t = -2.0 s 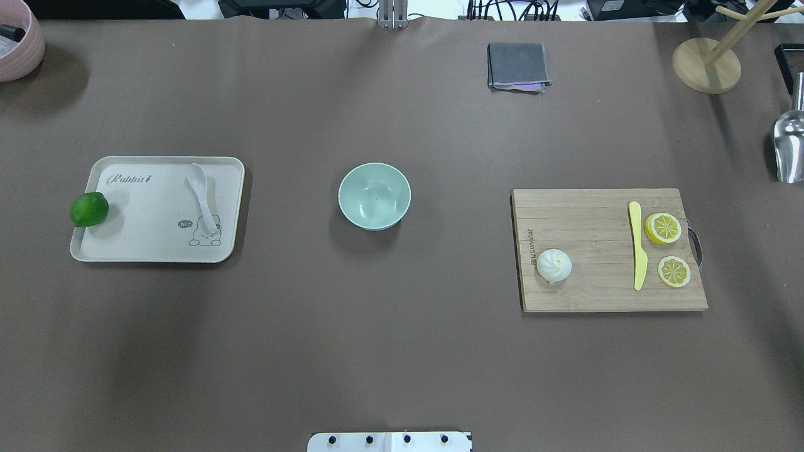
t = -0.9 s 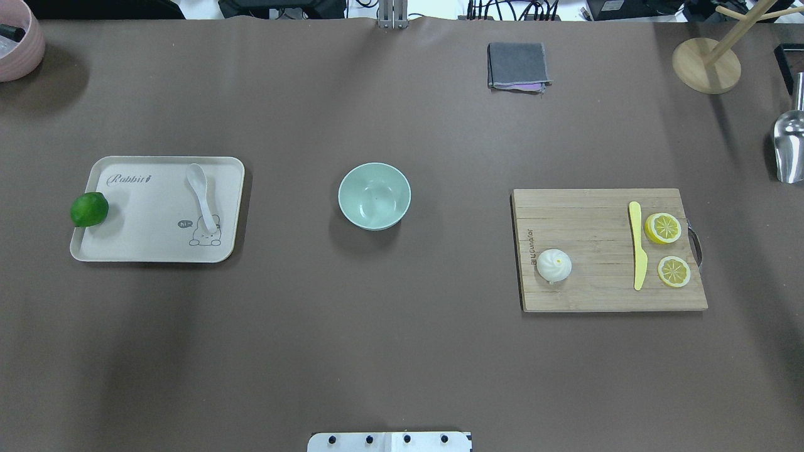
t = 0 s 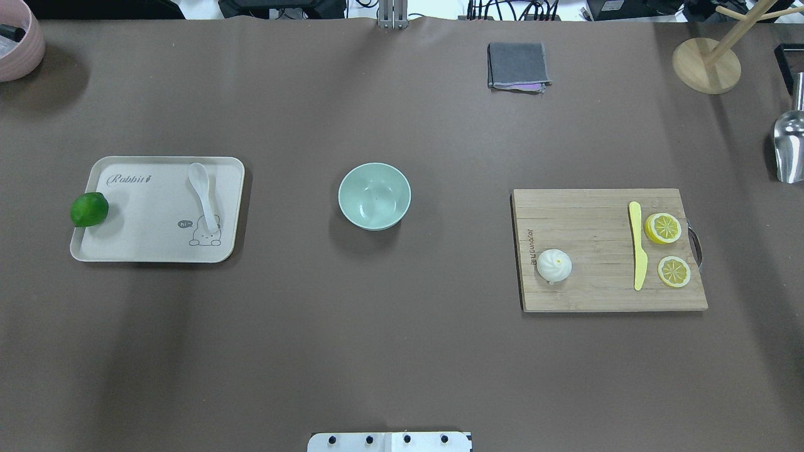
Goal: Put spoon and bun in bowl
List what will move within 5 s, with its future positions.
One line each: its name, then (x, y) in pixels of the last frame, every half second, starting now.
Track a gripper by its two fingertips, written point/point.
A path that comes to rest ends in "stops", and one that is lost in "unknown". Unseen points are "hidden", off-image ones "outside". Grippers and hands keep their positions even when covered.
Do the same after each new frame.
robot's left gripper: outside outside outside outside outside/(45, 128) (37, 122)/(86, 126) (84, 137)/(132, 132) (123, 147)/(170, 140) (147, 168)/(193, 161) (168, 190)/(213, 184) (179, 205)/(221, 201)
robot's right gripper: outside outside outside outside (774, 168)/outside (731, 177)/(777, 169) (678, 176)/(726, 172) (622, 186)/(669, 183) (606, 189)/(653, 187) (600, 188)/(647, 187) (591, 190)/(638, 189)

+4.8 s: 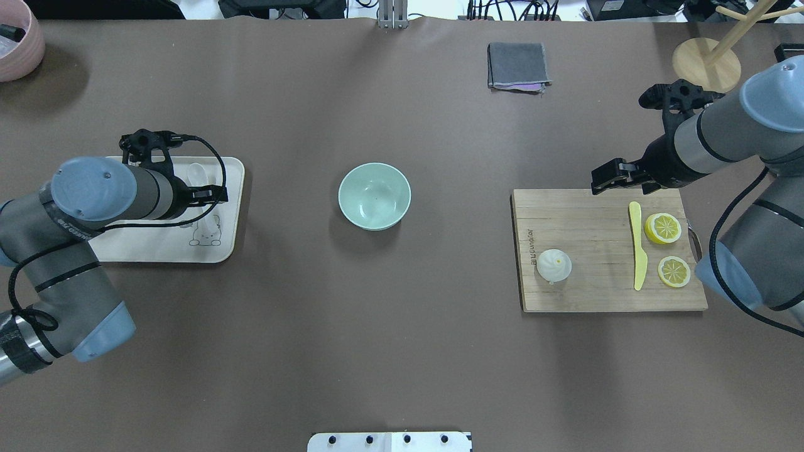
white soup spoon: (201, 196) (201, 196) (202, 196) (209, 191) (230, 175) (254, 157) (267, 155) (282, 163) (297, 171) (322, 183) (348, 194)
white steamed bun: (554, 265) (554, 265) (554, 265) (554, 265) (554, 265) (554, 265) (554, 265) (556, 260) (552, 241) (525, 218) (508, 205)
robot's left gripper: (177, 201)/(220, 197) (188, 205)/(217, 203) (199, 204)/(209, 203) (205, 201)/(213, 200) (215, 185)/(222, 185) (251, 167)/(259, 166) (264, 164)/(272, 163) (281, 173)/(289, 171) (294, 182)/(302, 180) (317, 191)/(325, 189) (350, 212)/(359, 210)
robot's right gripper: (595, 189)/(642, 189) (589, 191)/(635, 191) (588, 192)/(635, 192) (588, 192)/(635, 193) (571, 201)/(618, 203) (532, 238)/(578, 239) (534, 264)/(580, 263) (543, 264)/(573, 264) (546, 243)/(561, 243) (524, 217)/(533, 218) (498, 199)/(505, 200)

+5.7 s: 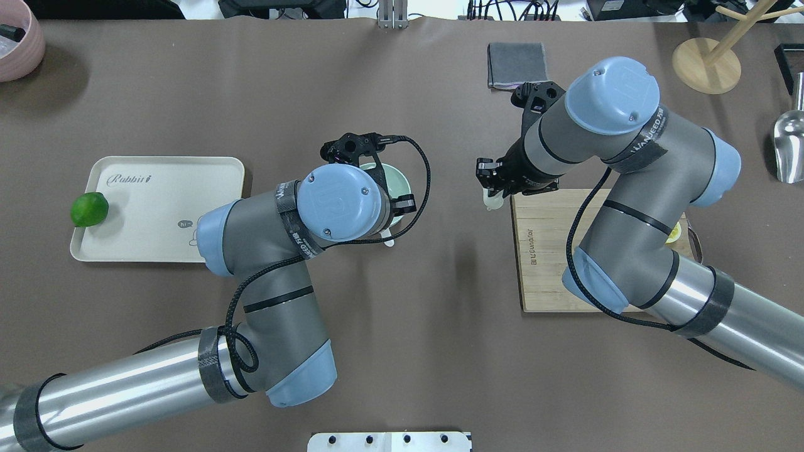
white steamed bun: (495, 193) (490, 190) (457, 178) (425, 166) (396, 177) (372, 188) (365, 191) stops
robot's left gripper: (377, 212)/(386, 211) (373, 206)/(381, 204) (355, 194)/(390, 187) (275, 141)/(325, 139) (161, 89)/(216, 94) (137, 74)/(193, 78) (137, 75)/(193, 79) (138, 69)/(194, 73) (112, 68)/(169, 73) outside/(32, 74) outside
robot's right gripper: (492, 192)/(499, 193) (492, 190)/(500, 191) (483, 183)/(491, 184) (426, 165)/(434, 167) (387, 172)/(394, 173) (369, 182)/(378, 183) (357, 174)/(395, 180) (389, 141)/(439, 143) (562, 131)/(611, 120) (719, 120)/(770, 102) outside

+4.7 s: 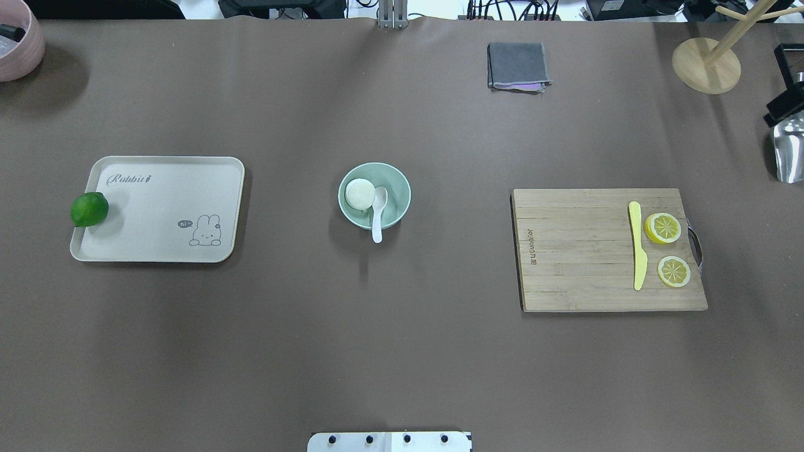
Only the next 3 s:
robot's right gripper: (766, 122)/outside outside outside outside outside stops

